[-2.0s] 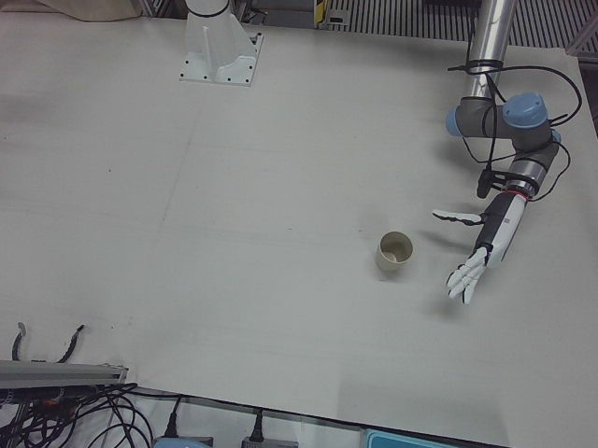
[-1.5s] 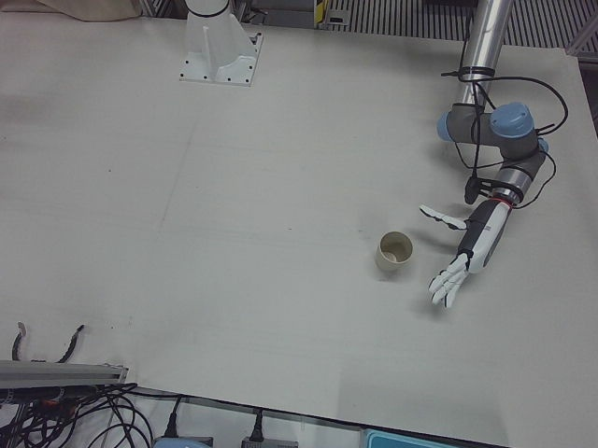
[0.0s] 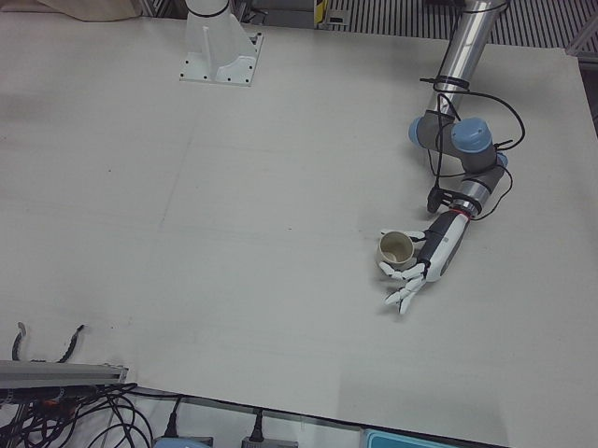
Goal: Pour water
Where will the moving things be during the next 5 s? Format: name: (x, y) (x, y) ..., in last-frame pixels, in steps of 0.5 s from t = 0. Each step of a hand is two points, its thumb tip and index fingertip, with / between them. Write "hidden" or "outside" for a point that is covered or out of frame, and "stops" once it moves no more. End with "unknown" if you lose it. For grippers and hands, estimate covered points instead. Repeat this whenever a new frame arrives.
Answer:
beige cup: (394, 251) (401, 252) (408, 252) (411, 251) (412, 250) (389, 248) (366, 245) (330, 238) (229, 209) (131, 180) (84, 157)
white five-fingered robot hand: (381, 231)/(379, 264) (386, 237)/(389, 261) (396, 236)/(392, 261) (401, 235)/(394, 261) (402, 234)/(395, 260) (382, 231)/(372, 258) (361, 228)/(348, 255) (328, 221)/(311, 247) (231, 192)/(209, 216) (138, 164)/(110, 185) (93, 141)/(62, 168)

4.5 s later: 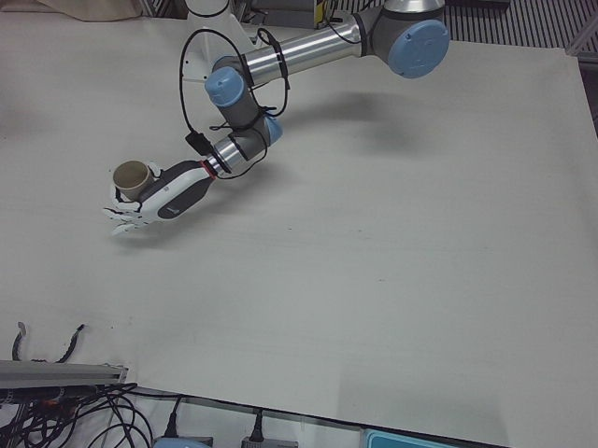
beige cup: (134, 181) (86, 158) (39, 135) (66, 147) (133, 178) (200, 209) (282, 237) (331, 251) (358, 260) (367, 263) (370, 263)
white five-fingered robot hand: (140, 165)/(113, 186) (96, 143)/(65, 169) (51, 120)/(17, 152) (77, 131)/(44, 163) (140, 160)/(111, 190) (204, 190)/(178, 217) (280, 216)/(261, 244) (328, 230)/(313, 260) (357, 239)/(341, 269) (356, 237)/(349, 275) (363, 233)/(367, 286)

